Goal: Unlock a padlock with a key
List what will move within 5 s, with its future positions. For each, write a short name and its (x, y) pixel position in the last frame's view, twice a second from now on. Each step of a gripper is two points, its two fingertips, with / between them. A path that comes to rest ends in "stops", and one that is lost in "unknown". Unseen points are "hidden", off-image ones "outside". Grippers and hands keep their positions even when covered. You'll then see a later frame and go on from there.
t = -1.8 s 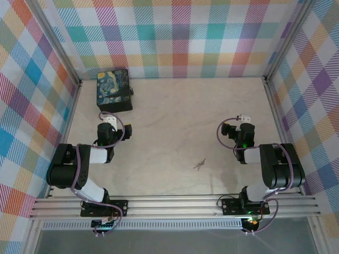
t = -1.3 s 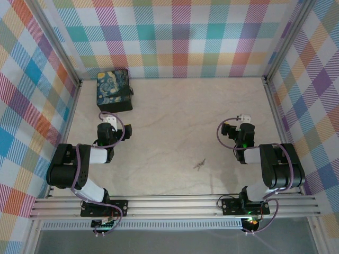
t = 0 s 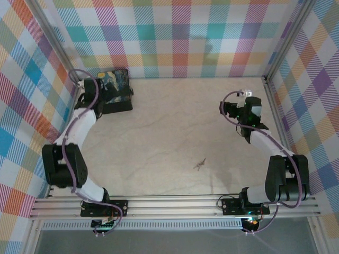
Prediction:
Starry Night patterned box: (114, 91) (114, 96) (113, 101) (113, 102) (113, 102) (129, 103) (151, 110) (159, 114) (160, 113) (160, 111) (160, 108)
small metal padlock: (132, 92) (132, 96) (131, 100) (131, 102) (131, 102) (147, 105) (169, 117) (176, 124) (176, 124) (175, 123) (173, 122)
robot's left gripper: (93, 99)/(110, 89) (100, 110)/(113, 99) (102, 122)/(114, 111) (90, 122)/(104, 109) (90, 100)/(104, 92) (103, 97)/(117, 95) (145, 100)/(157, 106) (135, 115)/(150, 112) (140, 126)/(155, 119) (143, 120)/(152, 116) (137, 117)/(148, 114)
robot's right gripper: (226, 101)/(244, 102) (219, 106)/(235, 107) (215, 106)/(230, 107) (218, 114)/(233, 116) (214, 122)/(228, 125) (211, 126)/(226, 128) (207, 128)/(221, 130) (193, 130)/(207, 131) (185, 134)/(198, 134) (178, 134)/(191, 132) (181, 133)/(193, 133)

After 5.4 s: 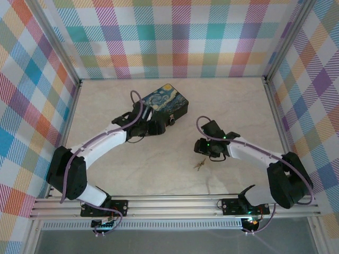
robot's left gripper: (149, 128)/(162, 128) (150, 139)/(163, 139) (150, 138)/(163, 138) (150, 137)/(163, 138) (151, 137)/(164, 138) (156, 135)/(169, 136) (170, 139)/(181, 137) (155, 134)/(168, 132) (150, 134)/(163, 132) (146, 133)/(160, 131) (145, 133)/(159, 132)
robot's right gripper: (199, 147)/(207, 149) (204, 157)/(210, 159) (204, 158)/(208, 160) (202, 160)/(206, 162) (204, 160)/(204, 160) (200, 155)/(200, 155) (198, 151)/(198, 151) (200, 152)/(202, 152) (197, 154)/(204, 154) stops

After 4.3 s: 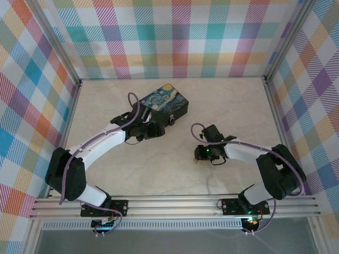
small keys on a ring: (197, 160) (197, 160) (197, 160) (195, 159) (192, 156) (188, 154) (185, 151) (180, 146) (178, 144) stops
robot's left gripper: (148, 133)/(161, 132) (146, 133)/(159, 131) (144, 134)/(157, 132) (143, 134)/(157, 133) (151, 141)/(164, 140) (165, 142)/(175, 138) (170, 142)/(178, 136) (171, 144)/(178, 138) (173, 142)/(178, 138) (174, 141)/(177, 138) (174, 139)/(177, 137)
robot's right gripper: (198, 154)/(203, 154) (198, 154)/(203, 154) (197, 155)/(201, 155) (198, 156)/(200, 156) (195, 157)/(195, 157) (191, 153)/(191, 153) (188, 150)/(188, 150) (184, 144)/(184, 144) (182, 143)/(182, 143) stops

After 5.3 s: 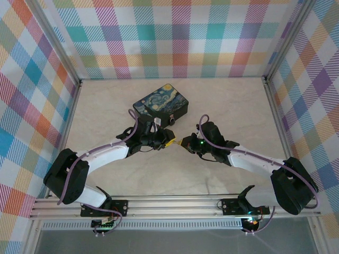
small keys on a ring: (179, 142) (179, 142) (181, 141) (180, 143) (191, 157) (194, 161) (195, 161) (196, 161) (190, 158) (185, 152) (180, 145)
robot's left gripper: (174, 139)/(176, 137) (175, 139)/(176, 138) (173, 141)/(175, 139) (169, 143)/(175, 136) (151, 142)/(160, 136) (150, 142)/(160, 137) (149, 142)/(159, 136) (148, 142)/(158, 137) (152, 144)/(162, 140) (160, 143)/(169, 139) (165, 141)/(173, 136)
robot's right gripper: (181, 142)/(181, 142) (181, 141)/(181, 141) (182, 141)/(182, 141) (178, 139)/(178, 139) (192, 155)/(193, 156) (193, 155)/(200, 158) (194, 157)/(200, 158) (197, 158)/(199, 158) (192, 155)/(193, 155) (187, 152)/(187, 152) (183, 143)/(183, 143)

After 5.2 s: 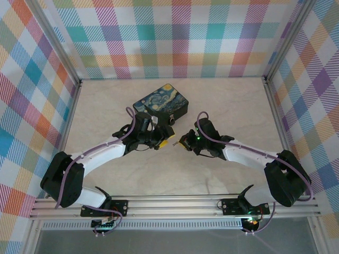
small keys on a ring: (177, 142) (175, 139) (174, 138) (173, 138) (173, 138) (172, 137) (171, 137) (170, 141) (174, 141) (177, 143) (177, 143)
robot's left gripper: (168, 140)/(175, 134) (169, 140)/(176, 134) (170, 139)/(174, 135) (168, 138)/(171, 135) (168, 138)/(170, 135) (167, 139)/(170, 136) (168, 137)/(169, 136) (167, 137)/(167, 137) (171, 137)/(171, 137) (174, 140)/(174, 140) (175, 139)/(175, 139)
robot's right gripper: (181, 140)/(181, 140) (178, 136)/(178, 136) (177, 136)/(177, 136) (177, 136)/(177, 136) (176, 136)/(176, 136) (175, 135)/(175, 135) (174, 135)/(174, 135) (173, 135)/(175, 137) (184, 134)/(188, 136) (179, 141)/(182, 140) (179, 140)/(181, 139)

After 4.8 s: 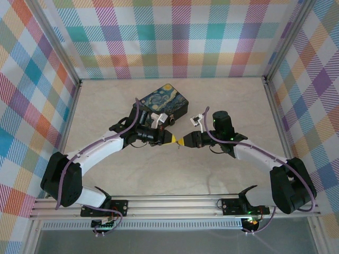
small keys on a ring: (177, 143) (177, 143) (178, 143) (178, 143) (177, 142) (178, 143) (184, 142) (194, 141) (199, 141) (198, 143) (197, 144)
robot's left gripper: (175, 140)/(175, 140) (175, 139)/(175, 139) (175, 139)/(175, 139) (175, 139)/(175, 139) (175, 138)/(175, 138) (175, 138)/(175, 138) (163, 136)/(172, 134) (166, 128)/(177, 125) (168, 124)/(177, 120) (170, 125)/(177, 121) (170, 124)/(174, 123)
robot's right gripper: (179, 140)/(181, 139) (179, 139)/(181, 139) (180, 137)/(182, 137) (178, 137)/(180, 137) (177, 139)/(178, 139) (178, 139)/(178, 139) (189, 137)/(189, 137) (201, 137)/(201, 137) (202, 139)/(202, 139) (200, 141)/(200, 141) (199, 143)/(199, 143)

